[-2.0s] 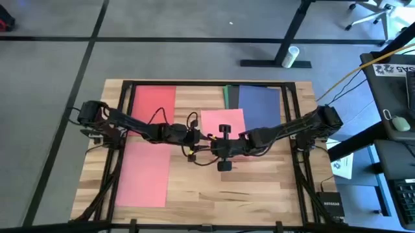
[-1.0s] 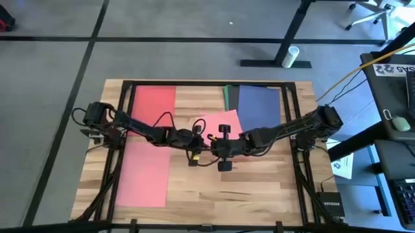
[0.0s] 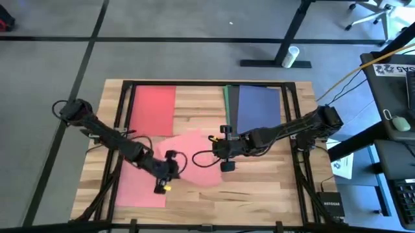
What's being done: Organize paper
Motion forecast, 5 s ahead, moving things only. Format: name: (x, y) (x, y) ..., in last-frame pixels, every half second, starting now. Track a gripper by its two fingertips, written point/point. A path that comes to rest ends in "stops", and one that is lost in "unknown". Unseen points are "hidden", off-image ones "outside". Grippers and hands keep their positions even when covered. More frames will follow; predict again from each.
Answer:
pink paper sheet: (189, 159) (169, 165) (148, 171) (142, 173) (143, 173) (146, 173) stops
left gripper: (180, 177)/(178, 179) (158, 186)/(156, 188) (137, 196)/(135, 197) (131, 197)/(129, 198) (129, 197)/(127, 198) (130, 196)/(128, 198) (130, 196)/(128, 197) (130, 195)/(128, 197) (130, 197)/(128, 198) stops

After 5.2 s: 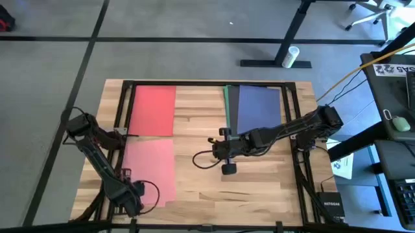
left gripper: (133, 195)/(131, 197) (143, 197)/(141, 199) (167, 193)/(165, 195) (172, 182)/(171, 184) (172, 178)/(171, 180) (171, 175)/(170, 177) (171, 172)/(169, 173) (172, 162)/(171, 164) (174, 155)/(173, 157) stops
right gripper: (222, 150)/(222, 152) (220, 156)/(220, 159) (220, 159)/(221, 161) (226, 155)/(226, 158) stops

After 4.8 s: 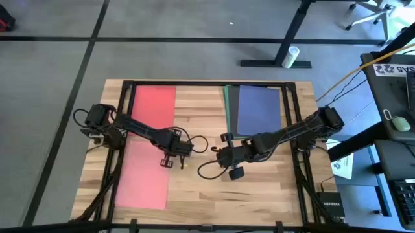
left gripper: (171, 153)/(171, 155) (171, 153)/(170, 155) (176, 155)/(175, 157) (201, 155)/(200, 157) (204, 147)/(204, 149) (204, 135)/(204, 137) (203, 129)/(203, 131) stops
right gripper: (226, 155)/(227, 157) (226, 155)/(227, 157) (233, 151)/(234, 153) (246, 148)/(246, 151) (247, 139)/(247, 142) (243, 134)/(243, 137) stops

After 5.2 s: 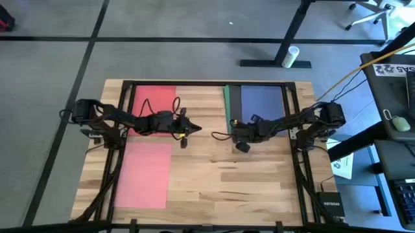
blue paper sheet: (263, 111) (258, 116) (252, 128) (246, 139) (246, 140) (246, 143) (247, 149) (249, 154) (249, 155) (254, 163) (259, 173)
right gripper: (244, 131)/(243, 134) (244, 137)/(243, 139) (240, 147)/(240, 150) (237, 156)/(237, 159) (246, 152)/(246, 155) (254, 152)/(255, 154) (259, 155)/(260, 158) (262, 160)/(263, 162) (259, 154)/(260, 156) (262, 160)/(263, 162) (267, 169)/(268, 171)

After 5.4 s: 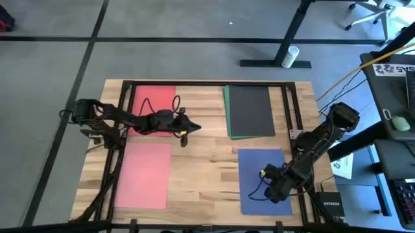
right gripper: (270, 177)/(272, 179) (275, 178)/(276, 180) (271, 172)/(272, 174) (259, 155)/(260, 158) (239, 122)/(239, 124) (228, 109)/(227, 111) (227, 108)/(226, 111) (227, 107)/(226, 110) (228, 102)/(227, 105) (228, 94)/(228, 97) (228, 97)/(228, 100)

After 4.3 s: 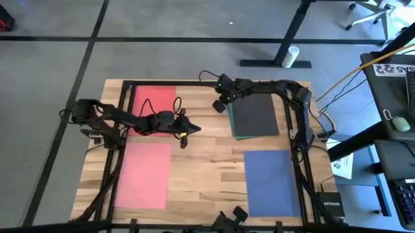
black paper sheet: (254, 110) (256, 110) (256, 110) (257, 110) (257, 110) (257, 110) (257, 110) (257, 110) (256, 111) (248, 114) (234, 119)
right gripper: (228, 96)/(227, 98) (230, 93)/(229, 95) (226, 103)/(226, 106) (223, 113)/(224, 118) (219, 123)/(221, 129) (228, 127)/(229, 131) (237, 130)/(237, 134) (242, 133)/(241, 135) (241, 133)/(240, 136) (235, 135)/(234, 137) (228, 137)/(227, 140)

